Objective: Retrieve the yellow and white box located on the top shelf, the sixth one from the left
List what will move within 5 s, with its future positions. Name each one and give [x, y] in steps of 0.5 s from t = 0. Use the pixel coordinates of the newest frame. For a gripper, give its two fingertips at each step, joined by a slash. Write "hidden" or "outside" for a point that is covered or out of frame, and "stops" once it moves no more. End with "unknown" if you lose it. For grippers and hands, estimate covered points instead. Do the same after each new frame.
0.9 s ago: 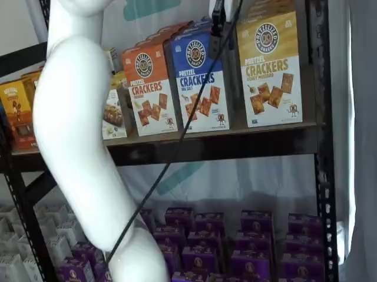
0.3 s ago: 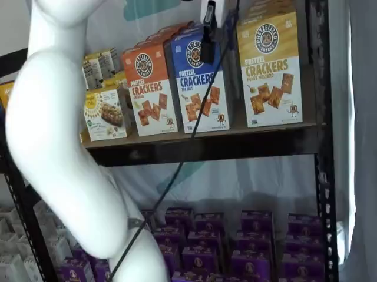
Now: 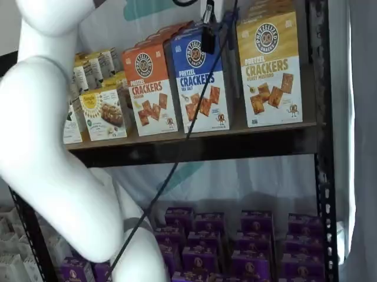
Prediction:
gripper: [207, 53]/[221, 52] [222, 43]/[232, 49] [230, 43]/[240, 48] [238, 43]/[247, 47] [246, 43]/[254, 46] [251, 44]/[259, 45] [254, 45]/[261, 45] [255, 47]/[261, 45] [256, 49]/[261, 45] stops

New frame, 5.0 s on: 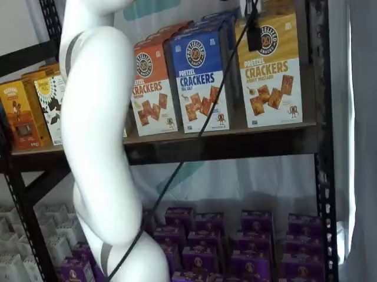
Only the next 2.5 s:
yellow and white cracker box: [269, 72] [270, 71] [268, 70] [265, 68] [259, 65] [250, 77]
gripper: [255, 51]/[260, 46] [256, 50]/[261, 45] [254, 48]/[259, 44] [252, 46]/[256, 41] [244, 42]/[249, 38] [234, 53]/[240, 48]

